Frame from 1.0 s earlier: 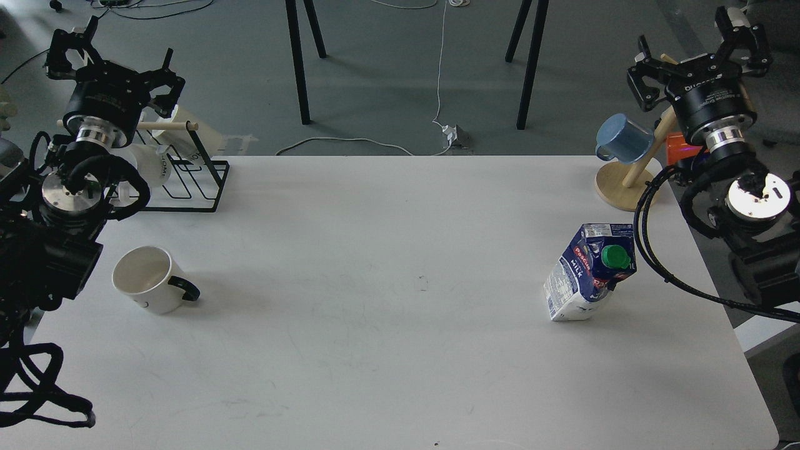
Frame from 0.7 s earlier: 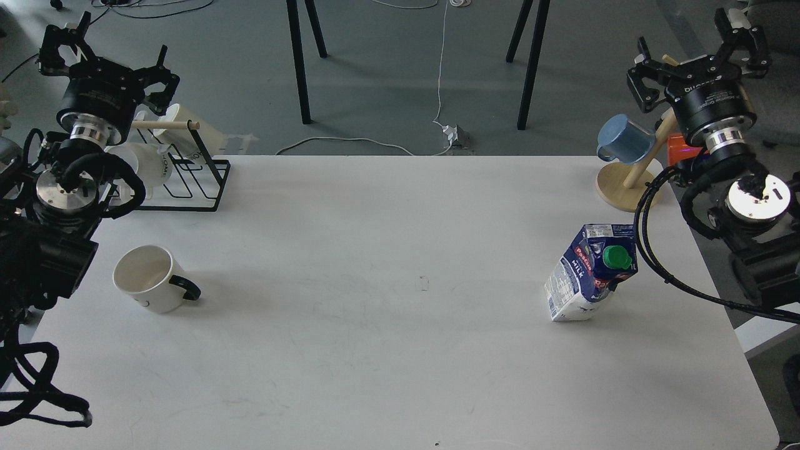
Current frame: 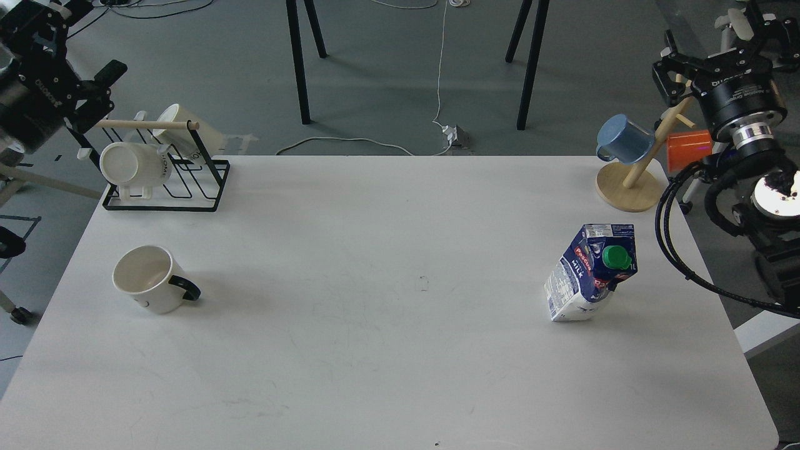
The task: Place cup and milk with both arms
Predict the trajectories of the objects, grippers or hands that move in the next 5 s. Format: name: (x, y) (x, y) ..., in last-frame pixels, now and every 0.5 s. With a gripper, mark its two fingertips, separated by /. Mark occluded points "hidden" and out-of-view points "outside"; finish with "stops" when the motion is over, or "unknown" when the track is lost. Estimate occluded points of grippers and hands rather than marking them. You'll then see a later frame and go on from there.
white mug with black handle: (152, 279) (152, 279) (152, 279) (152, 279) (152, 279) (170, 273) (298, 225) (373, 262) (403, 281) stops
robot's left gripper: (90, 24)/(114, 75) (125, 118)/(110, 143) (145, 208)/(112, 210) (117, 250)/(80, 237) (134, 258)/(113, 252) (136, 260)/(131, 259) (265, 207)/(262, 207) (373, 228)/(370, 226) (391, 260)/(370, 244) (360, 165)/(328, 173) (201, 9)/(237, 71)
robot's right gripper: (743, 6)/(668, 32) (738, 10)/(663, 36) (726, 9)/(652, 34) (726, 12)/(652, 37) (728, 11)/(653, 38) (728, 11)/(653, 39) outside/(662, 12) outside outside outside/(728, 2) (787, 140)/(712, 161)

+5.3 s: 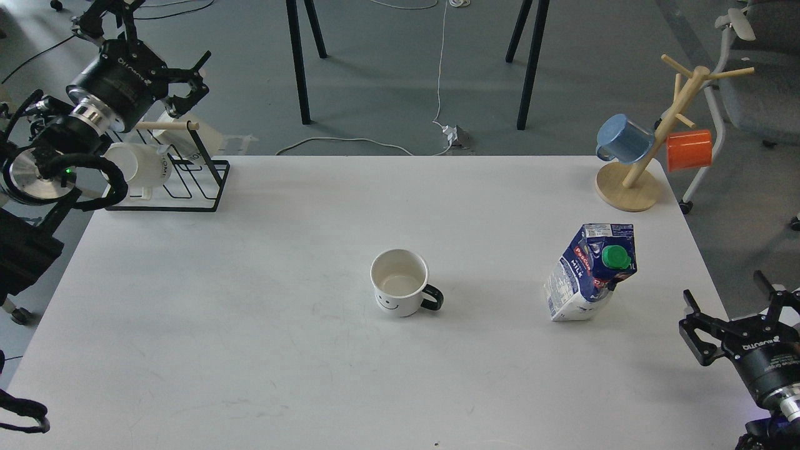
blue and white milk carton with green cap: (590, 271) (590, 271) (588, 271) (581, 272) (573, 273) (517, 273) (470, 273) (476, 274) stops
robot's left gripper: (157, 6)/(209, 61) (156, 19)/(205, 73) (156, 26)/(204, 81) (153, 27)/(201, 81) (156, 27)/(202, 82) (157, 30)/(202, 85) (167, 35)/(208, 91) (165, 38)/(206, 93) stops
robot's right gripper: (754, 267)/(688, 284) (647, 314)/(591, 328) (630, 282)/(576, 296) (597, 274)/(569, 281) (580, 278)/(570, 281) (510, 267)/(500, 271) (475, 278)/(465, 282) (504, 281)/(458, 301) (500, 281)/(452, 301) (499, 281)/(451, 302) (524, 310)/(473, 334)

